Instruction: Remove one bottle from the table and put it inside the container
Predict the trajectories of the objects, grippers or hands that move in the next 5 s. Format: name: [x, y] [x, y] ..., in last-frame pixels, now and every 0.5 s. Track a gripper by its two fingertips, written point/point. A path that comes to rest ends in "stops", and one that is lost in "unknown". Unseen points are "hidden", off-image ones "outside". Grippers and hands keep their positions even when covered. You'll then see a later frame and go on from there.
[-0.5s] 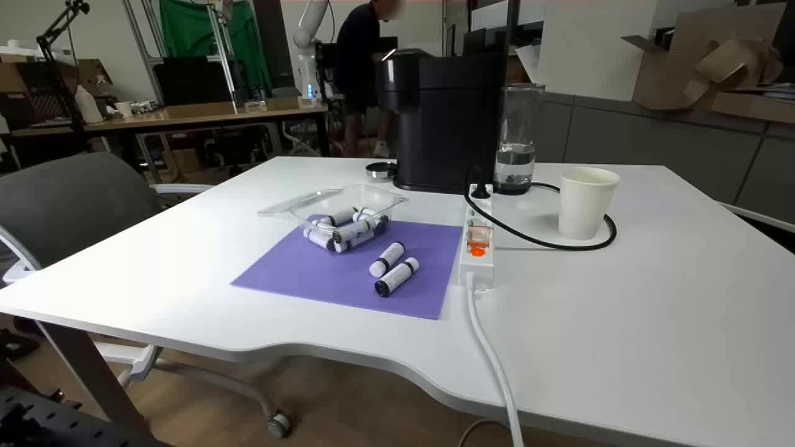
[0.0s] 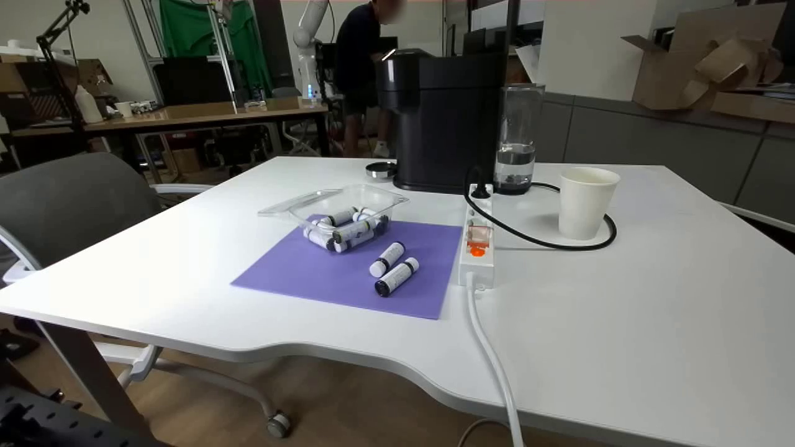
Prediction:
small white bottle with black end: [397, 277] [397, 277] [397, 277] [397, 277] [397, 277] [397, 277] [397, 277] [397, 277] [395, 277] [396, 277] [399, 226]
gripper: outside outside [467, 34]/[389, 42] [428, 136]/[356, 138] [432, 154]/[360, 155] [437, 240]/[367, 237] [431, 289]/[365, 283] [418, 301]/[358, 291] [412, 285]/[375, 279] [404, 286]/[388, 283] [407, 230]/[392, 229]

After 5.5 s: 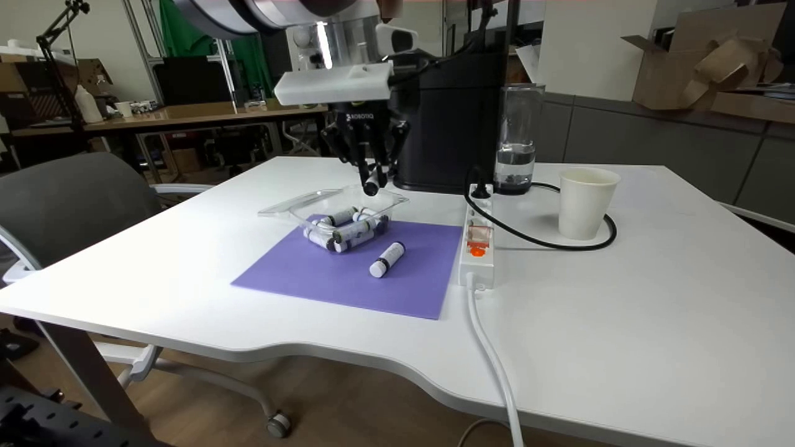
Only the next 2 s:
small white bottle with black end: [374, 181] [351, 193] [348, 214] stops
gripper: [383, 184]/[369, 184] [358, 196]/[344, 195] [357, 216]/[344, 215] [360, 218]/[336, 217] [368, 192]/[323, 191]

